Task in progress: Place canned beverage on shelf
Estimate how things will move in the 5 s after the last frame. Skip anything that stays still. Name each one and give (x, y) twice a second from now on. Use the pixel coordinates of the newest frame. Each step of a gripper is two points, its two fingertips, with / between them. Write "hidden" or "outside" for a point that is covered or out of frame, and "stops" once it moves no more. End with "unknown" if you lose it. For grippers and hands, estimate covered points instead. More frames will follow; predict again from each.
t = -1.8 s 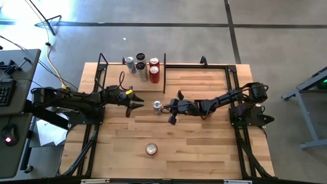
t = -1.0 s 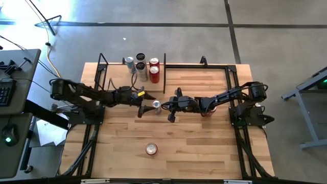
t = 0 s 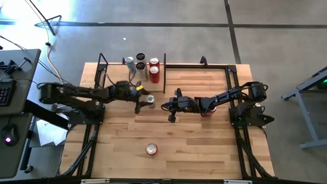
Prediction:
slim silver and blue can: (151, 101) (133, 84) (130, 78) (129, 75) (131, 74) stops
robot's left gripper: (153, 95)/(153, 102) (134, 79)/(136, 85) (130, 72)/(133, 78) (129, 69)/(131, 75) (131, 67)/(132, 74) (129, 65)/(132, 72) (127, 61)/(131, 69) (124, 63)/(128, 69) (119, 67)/(119, 67) (127, 71)/(127, 71) (131, 78)/(131, 78)
robot's right gripper: (162, 105)/(162, 105) (162, 107)/(162, 107) (162, 107)/(162, 107) (162, 107)/(162, 107) (162, 107)/(162, 107) (162, 107)/(162, 107) (162, 107)/(162, 107) (162, 107)/(162, 107) (162, 107)/(162, 107) (162, 109)/(162, 109) (171, 112)/(171, 112)

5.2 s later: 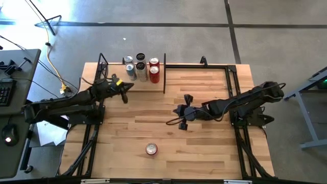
robot's left gripper: (134, 84)/(134, 84) (136, 77)/(136, 77) (131, 75)/(131, 75) (127, 73)/(127, 73) (132, 76)/(132, 76) (129, 73)/(129, 73) (133, 80)/(133, 80) (138, 88)/(138, 88) stops
robot's right gripper: (173, 111)/(173, 111) (173, 109)/(173, 109) (174, 109)/(174, 109) (174, 109)/(174, 109) (174, 110)/(174, 110) (175, 110)/(175, 110) (177, 113)/(177, 113) (204, 117)/(206, 115) (210, 115)/(214, 105) (207, 111)/(210, 102) (211, 112)/(213, 102)

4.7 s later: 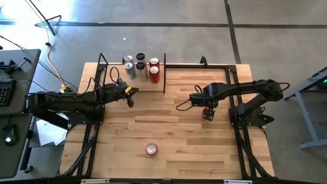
red soda can: (208, 110) (203, 114) (193, 119) (180, 120) (169, 120) (159, 119) (156, 118) (153, 113) (151, 113) (148, 121) (145, 132)
robot's left gripper: (139, 89)/(139, 89) (139, 89)/(139, 89) (139, 89)/(139, 89) (145, 98)/(145, 98) (154, 109)/(155, 111) (156, 113)/(158, 116) (157, 112)/(159, 115) (158, 108)/(159, 112) (157, 107)/(157, 111) (156, 109)/(156, 112) (151, 114)/(151, 114)
robot's right gripper: (208, 111)/(211, 102) (209, 111)/(211, 102) (200, 115)/(202, 108) (191, 119)/(194, 115) (176, 117)/(177, 116) (166, 117)/(169, 114) (163, 117)/(164, 115) (159, 115)/(161, 113) (158, 116)/(159, 112) (153, 112)/(154, 108) (160, 113)/(160, 110)

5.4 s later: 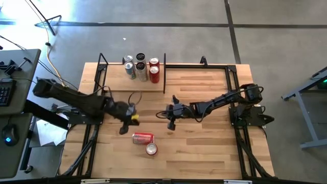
red soda can: (143, 138) (145, 137) (145, 137) (144, 137) (139, 137) (138, 134) (147, 130) stops
robot's left gripper: (140, 124)/(139, 125) (141, 132)/(141, 140) (145, 131)/(145, 141) (143, 130)/(143, 140) (139, 131)/(139, 139) (138, 128)/(138, 135) (141, 125)/(141, 129) (140, 128)/(140, 130) (134, 129)/(134, 129) (140, 131)/(140, 131) (140, 128)/(140, 128)
robot's right gripper: (161, 114)/(161, 113) (162, 119)/(162, 118) (164, 123)/(164, 123) (164, 123)/(164, 122) (164, 123)/(164, 122) (164, 122)/(164, 122) (162, 123)/(162, 122) (163, 126)/(163, 125) (161, 125)/(161, 125) (159, 127)/(159, 127) (156, 125)/(156, 125)

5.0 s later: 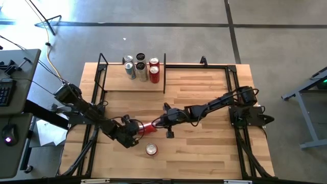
red soda can: (147, 128) (146, 128) (146, 130) (145, 130) (145, 131) (145, 131) (143, 129) (141, 127) (156, 121) (171, 115) (180, 111)
robot's left gripper: (140, 128)/(140, 128) (139, 128)/(139, 129) (131, 125)/(131, 126) (131, 126)/(131, 126) (134, 127)/(134, 127) (137, 125)/(137, 125) (137, 124)/(137, 124) (138, 121)/(138, 121) (134, 115)/(134, 115) stops
robot's right gripper: (156, 125)/(156, 125) (153, 124)/(153, 124) (154, 124)/(154, 124) (158, 127)/(158, 127) (158, 128)/(156, 120) (154, 133)/(151, 123) (150, 134)/(147, 124) (149, 129)/(147, 121) (164, 118)/(164, 110) (181, 115)/(183, 107) (179, 115)/(181, 106)

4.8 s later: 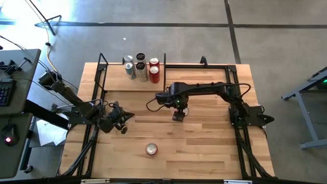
red soda can: (180, 111) (179, 111) (178, 112) (174, 111) (168, 109) (162, 109) (159, 108) (157, 108) stops
robot's left gripper: (134, 114)/(134, 114) (134, 115)/(134, 115) (136, 114)/(136, 114) (140, 112)/(140, 112) (151, 107)/(151, 107) (151, 107)/(153, 111) (150, 103)/(154, 110) (151, 102)/(154, 109) (151, 101)/(155, 108) (153, 101)/(156, 107) (152, 102)/(153, 106)
robot's right gripper: (181, 115)/(183, 107) (174, 113)/(175, 103) (181, 103)/(180, 101) (186, 109)/(186, 109) (173, 111)/(173, 111) (171, 111)/(171, 111) (163, 111)/(163, 111) (161, 107)/(161, 107) (156, 110)/(156, 110) (155, 111)/(155, 111) (161, 112)/(161, 112)

